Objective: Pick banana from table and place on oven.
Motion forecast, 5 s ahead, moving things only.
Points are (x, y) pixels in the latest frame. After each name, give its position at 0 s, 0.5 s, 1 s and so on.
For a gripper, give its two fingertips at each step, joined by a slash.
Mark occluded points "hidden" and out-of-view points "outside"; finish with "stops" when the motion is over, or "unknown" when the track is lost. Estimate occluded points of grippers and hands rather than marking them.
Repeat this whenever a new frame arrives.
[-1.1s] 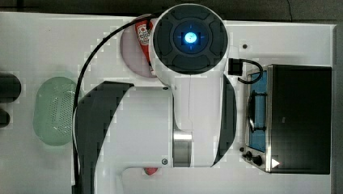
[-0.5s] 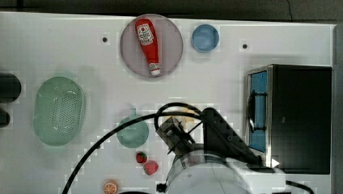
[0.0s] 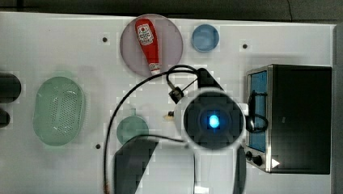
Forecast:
peeled toy banana: (181, 117) hidden hidden hidden hidden hidden hidden (241, 108) hidden hidden hidden
gripper: (201, 127)/(181, 101) (193, 123)/(178, 104) (191, 117)/(176, 99) (187, 128)/(174, 114) (187, 116)/(181, 109) (185, 121)/(178, 113) (201, 117)/(192, 106) (255, 116)/(246, 102) (306, 135)/(297, 124) (319, 138)/(300, 123) (323, 127)/(297, 109)

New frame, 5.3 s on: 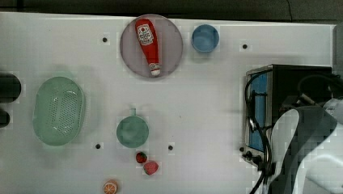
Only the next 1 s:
gripper: (317, 128)/(289, 109) (244, 109)/(216, 82) (184, 117)/(155, 91)

